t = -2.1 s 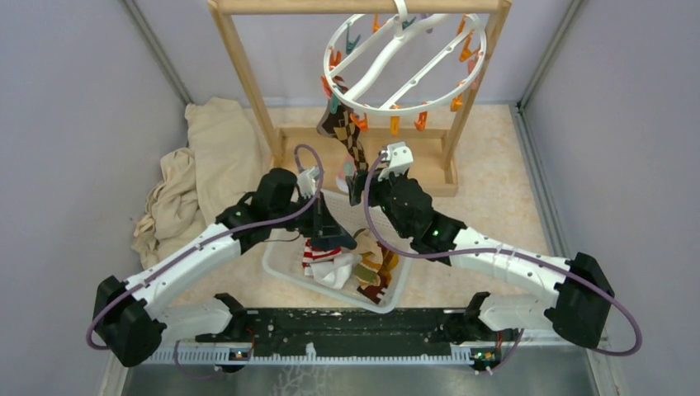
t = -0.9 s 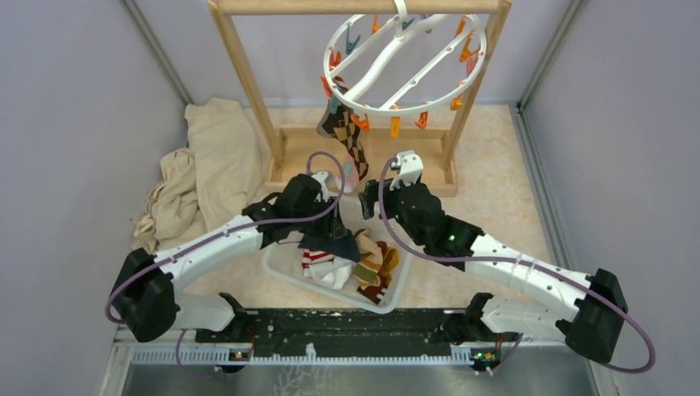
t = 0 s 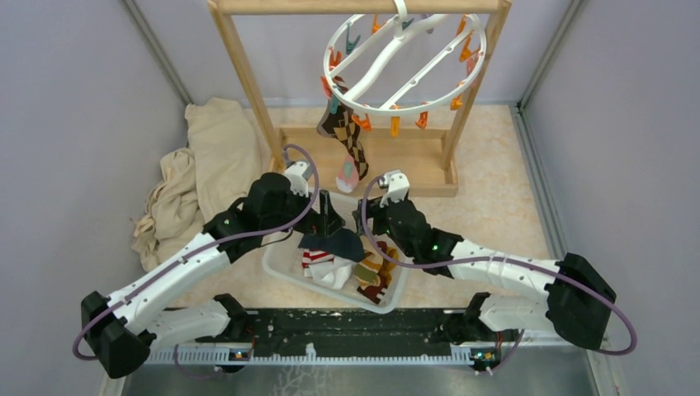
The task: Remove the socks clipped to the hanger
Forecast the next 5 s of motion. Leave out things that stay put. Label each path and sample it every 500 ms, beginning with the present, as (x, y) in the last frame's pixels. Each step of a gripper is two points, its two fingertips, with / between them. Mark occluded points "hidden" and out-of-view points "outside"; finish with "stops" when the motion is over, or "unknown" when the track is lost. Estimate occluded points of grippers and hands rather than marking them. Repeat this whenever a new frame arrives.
robot's left gripper: (319, 215)/(344, 222) (317, 212)/(341, 218) (322, 187)/(350, 189) (322, 200)/(349, 197) (319, 203)/(346, 199) (318, 210)/(345, 206) (321, 209)/(347, 205) (324, 209)/(349, 206) (321, 209)/(347, 208) (317, 215)/(342, 216) (331, 210)/(354, 214)
robot's right gripper: (354, 211)/(379, 203) (340, 204)/(369, 193) (355, 195)/(383, 186) (351, 183)/(377, 176) (344, 176)/(363, 171) (343, 162)/(352, 160) (359, 166)/(359, 166) (346, 170)/(364, 166) (349, 158)/(350, 158) (357, 167)/(358, 167) (361, 176)/(363, 176)

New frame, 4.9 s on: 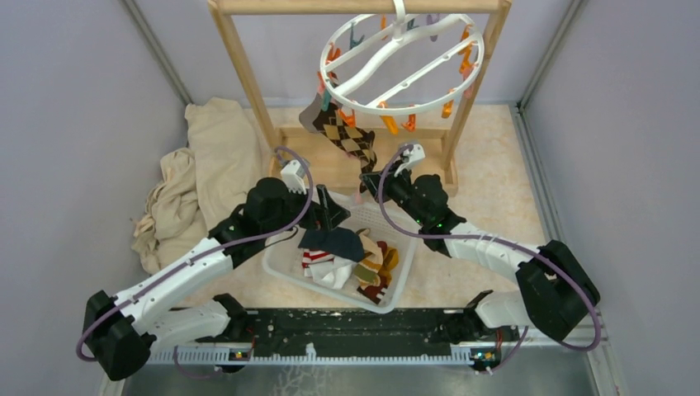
brown argyle sock: (350, 140) (349, 141) (348, 141) (353, 141) (364, 150) (372, 154) (370, 154) (365, 155) (360, 156) stops
grey sock with striped cuff: (319, 108) (334, 110) (331, 109) (334, 110) stops
robot's left gripper: (325, 208)/(349, 212) (348, 209)/(368, 213) (355, 197)/(362, 199) (336, 189)/(351, 192) (327, 169)/(348, 174) (309, 154)/(331, 161) (316, 131)/(324, 138) (324, 123)/(326, 131) (326, 108)/(326, 118) (332, 97)/(332, 108) (340, 99)/(339, 108)
robot's right gripper: (361, 174)/(363, 174) (358, 180)/(363, 179) (358, 181)/(364, 180) (367, 177)/(368, 177) (383, 190)/(384, 189) (396, 200)/(397, 199) (396, 194)/(397, 193) (384, 194)/(385, 194) stops

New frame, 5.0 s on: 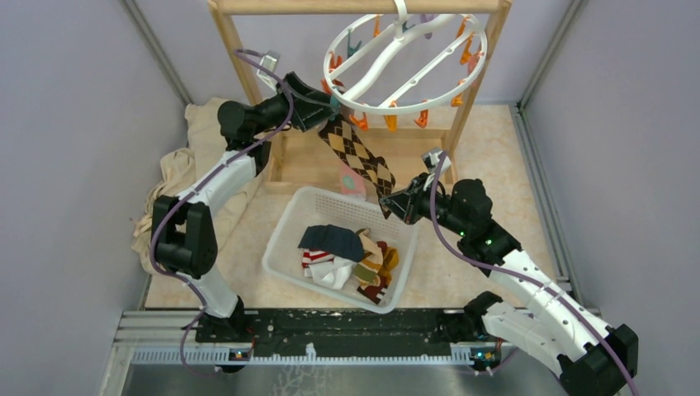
brown argyle sock: (358, 156) (358, 156) (359, 161) (367, 187) (365, 213) (326, 236) (311, 233) stops
pink sock with green spots: (349, 155) (348, 155) (348, 155) (347, 155) (345, 155) (335, 151) stops
robot's left gripper: (340, 99)/(339, 108) (340, 95)/(339, 103) (340, 97)/(340, 100) (341, 97)/(341, 97) (339, 100)/(339, 100) (326, 113)/(333, 124) (302, 130)/(321, 143) (290, 147)/(311, 158) (286, 163)/(309, 170) (269, 190)/(296, 192) (270, 202)/(296, 203)
robot's right gripper: (382, 198)/(383, 197) (382, 199)/(383, 198) (382, 199)/(383, 198) (382, 200)/(383, 199) (364, 215)/(365, 214) (324, 236)/(325, 235) (306, 214)/(307, 213) (311, 229)/(321, 223) (336, 224)/(361, 210) (395, 254)/(413, 252) (400, 261)/(415, 260)

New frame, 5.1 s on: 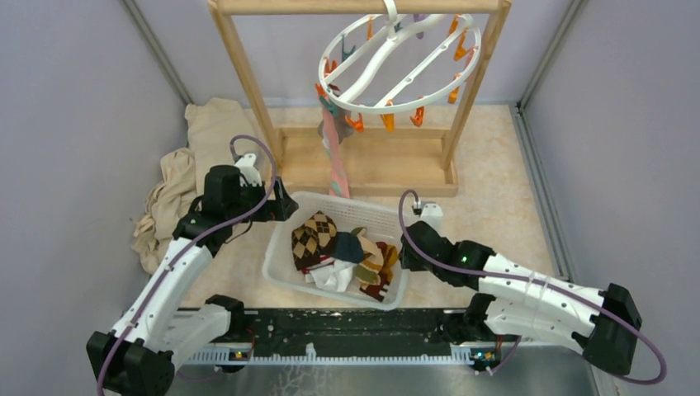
navy sock: (335, 245) (339, 263) (345, 261) stops
brown argyle sock: (313, 240) (309, 272) (314, 268) (317, 263) stops
pink sock with green spots: (335, 154) (336, 156) (336, 156) (336, 156) (335, 156) (335, 156) (335, 156) (334, 152) (341, 141) (364, 142) (390, 153)
grey sock with striped cuff: (335, 119) (333, 120) (334, 120) (334, 120) (334, 120) (334, 120) (334, 120) (332, 118) (328, 119) (328, 132) (332, 121)
white plastic basket: (339, 251) (344, 263) (350, 261) stops
robot's right gripper: (402, 255)/(409, 255) (406, 246)/(409, 246) (413, 251)/(417, 251) (415, 249)/(418, 249) (402, 220)/(422, 219) (359, 191)/(376, 185) (333, 175)/(348, 169) (333, 177)/(334, 177) (342, 153)/(342, 153) (372, 157)/(373, 156) (399, 173)/(400, 173)

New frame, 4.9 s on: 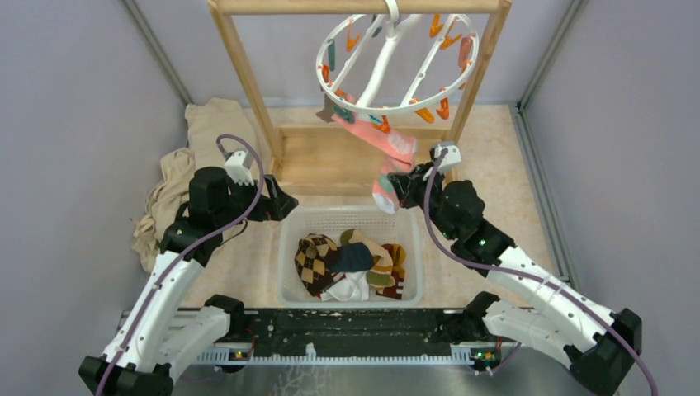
pink sock with green spots: (383, 155) (409, 145) (433, 140) (443, 142) (443, 143) (426, 151) (397, 165) (385, 169) (378, 175) (382, 176) (376, 176)
grey sock with striped cuff: (332, 108) (332, 153) (357, 128) (359, 157) (394, 165) (391, 163) (355, 167) (337, 151) (339, 159) (350, 159) (346, 159)
white round clip hanger: (397, 59) (402, 60) (402, 58) (395, 57) (383, 61) (386, 62) (388, 59) stops
robot's left gripper: (271, 199)/(297, 201) (272, 198)/(297, 199) (271, 197)/(296, 199) (271, 196)/(296, 198) (270, 194)/(296, 196) (271, 195)/(297, 196) (272, 195)/(297, 197) (272, 195)/(297, 197) (276, 193)/(299, 196) (289, 180)/(309, 185) (307, 174)/(326, 182)
robot's right gripper: (391, 173)/(391, 173) (423, 172)/(423, 172) (452, 157)/(453, 157) (446, 156)/(447, 156) (461, 152)/(461, 152) (429, 160)/(429, 161) (409, 175)/(409, 175) (403, 180)/(404, 180) (395, 191)/(396, 191) (399, 195)/(400, 195) (390, 199)/(390, 199)

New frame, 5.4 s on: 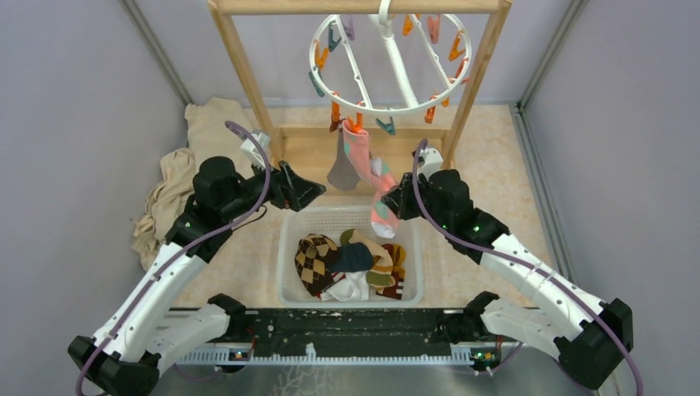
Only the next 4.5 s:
pink sock with green spots: (371, 176) (356, 178) (349, 180) (345, 182) (341, 183) (337, 182) (331, 179) (327, 175) stops
grey sock with striped cuff: (343, 160) (328, 152) (342, 142) (345, 139) (341, 138) (334, 139) (333, 139) (333, 139) (337, 141) (342, 133)
robot's left gripper: (304, 180)/(324, 187) (306, 201)/(324, 210) (321, 207)/(331, 219) (328, 207)/(336, 218) (332, 210)/(336, 219) (334, 216)/(334, 216) (327, 209)/(327, 209) (324, 207)/(324, 207) stops
robot's right gripper: (383, 198)/(384, 197) (361, 195)/(361, 195) (352, 194)/(352, 194) (341, 201)/(341, 201) (338, 202)/(339, 202) (337, 202)/(338, 202) (354, 203)/(368, 199) (341, 172)/(356, 167) (346, 115)/(362, 112) (361, 109)/(375, 107)

